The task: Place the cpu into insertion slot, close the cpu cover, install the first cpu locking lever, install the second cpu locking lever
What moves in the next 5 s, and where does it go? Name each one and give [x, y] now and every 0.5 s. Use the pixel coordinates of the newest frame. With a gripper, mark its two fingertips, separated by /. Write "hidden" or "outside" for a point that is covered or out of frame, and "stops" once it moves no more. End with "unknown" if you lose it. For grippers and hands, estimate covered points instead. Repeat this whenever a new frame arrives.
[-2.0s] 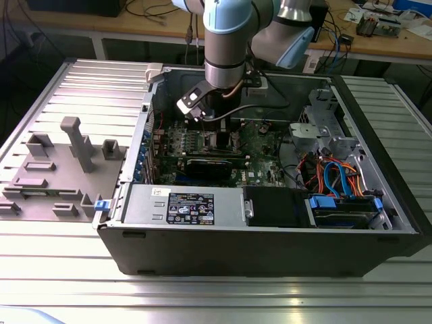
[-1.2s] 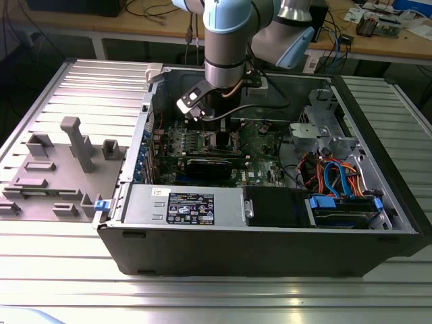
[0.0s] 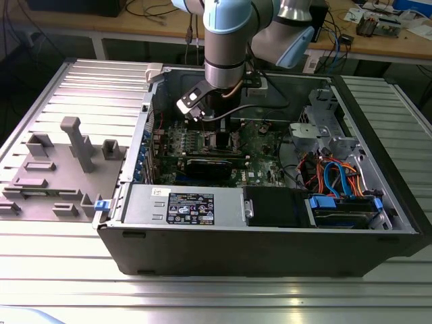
gripper: [221, 151]/[221, 138] [221, 151]/[221, 138] [221, 151]/[221, 137] [221, 151]/[221, 137] [221, 148]/[221, 134] [222, 145]/[221, 130] [221, 143]/[221, 134] [221, 138]/[221, 138] stops

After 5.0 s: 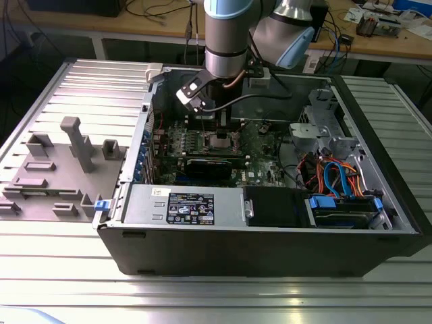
gripper: [222, 137]/[222, 137] [222, 136]/[222, 135] [222, 136]/[222, 135] [223, 136]/[223, 135] [223, 133]/[223, 133] [223, 133]/[223, 133] [224, 133]/[223, 133] [224, 133]/[224, 133] [225, 133]/[225, 133] [225, 128]/[225, 128] [225, 124]/[225, 123]

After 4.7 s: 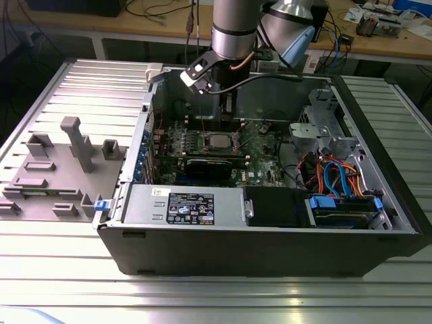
gripper: [225, 126]/[225, 126] [225, 122]/[225, 122] [225, 122]/[225, 122] [225, 122]/[225, 122] [225, 122]/[225, 122] [225, 122]/[225, 122] [226, 118]/[226, 118] [226, 118]/[226, 118] [227, 118]/[227, 118] [229, 118]/[229, 118] [231, 118]/[231, 118]

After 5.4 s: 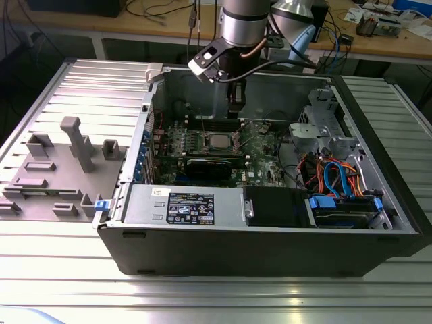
gripper: [232, 118]/[232, 118] [233, 118]/[233, 118] [234, 118]/[234, 118] [236, 118]/[236, 118] [237, 118]/[237, 118] [238, 118]/[238, 118] stops

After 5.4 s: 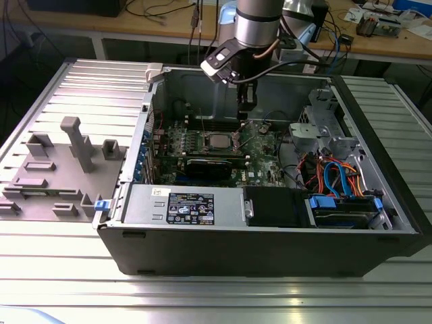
gripper: [242, 119]/[241, 118] [243, 119]/[243, 118] [244, 119]/[244, 119] [246, 119]/[246, 119] [247, 119]/[247, 119] [247, 119]/[247, 119] [247, 119]/[247, 119] [247, 119]/[247, 119] [249, 119]/[249, 119] [254, 120]/[254, 119] [260, 121]/[259, 121]

